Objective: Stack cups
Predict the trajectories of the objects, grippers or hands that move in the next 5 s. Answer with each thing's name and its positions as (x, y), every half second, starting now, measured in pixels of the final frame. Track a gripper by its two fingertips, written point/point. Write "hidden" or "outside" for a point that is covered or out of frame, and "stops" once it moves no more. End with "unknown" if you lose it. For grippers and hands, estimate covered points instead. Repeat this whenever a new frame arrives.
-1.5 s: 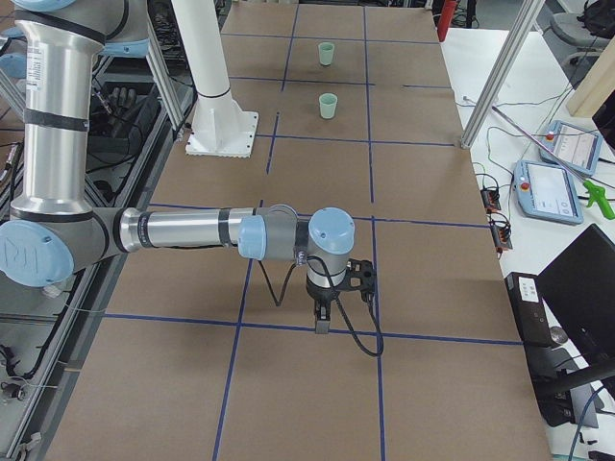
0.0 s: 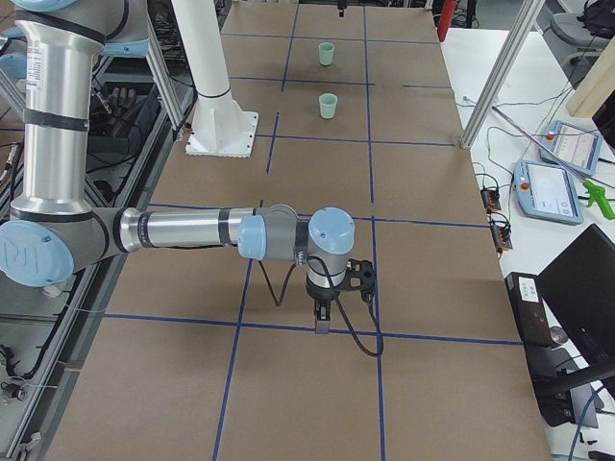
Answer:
light green cup: (326, 54) (326, 54) (326, 54) (326, 54) (326, 54) (327, 53) (332, 50) (331, 59) (330, 68) (328, 76) (327, 83)
right gripper: (341, 17)/(341, 14) (338, 33)/(337, 29) (334, 49)/(333, 45) (332, 53)/(331, 48) (330, 54)/(329, 50) (328, 54)/(328, 50) (332, 48)/(332, 45) (333, 56)/(332, 54) (333, 65)/(332, 62) (333, 73)/(332, 70) (333, 80)/(331, 77)

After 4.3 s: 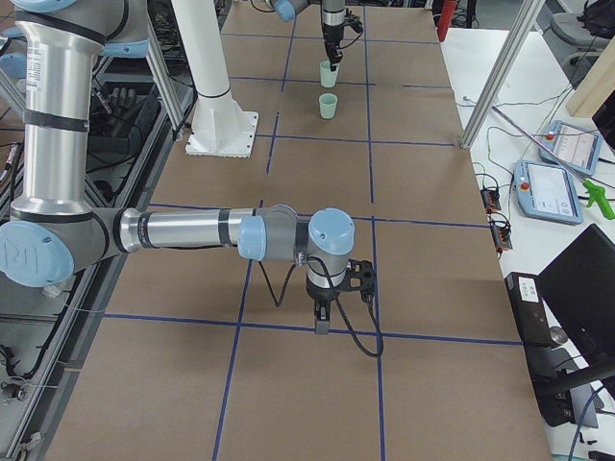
light green cup: (329, 74) (328, 81) (327, 88) (328, 98) (329, 103) stops
right gripper: (333, 71)/(332, 68) (333, 78)/(331, 75) (333, 84)/(331, 81) (335, 86)/(331, 81) (338, 79)/(334, 73) (342, 61)/(340, 57) (344, 49)/(344, 45) outside outside outside outside

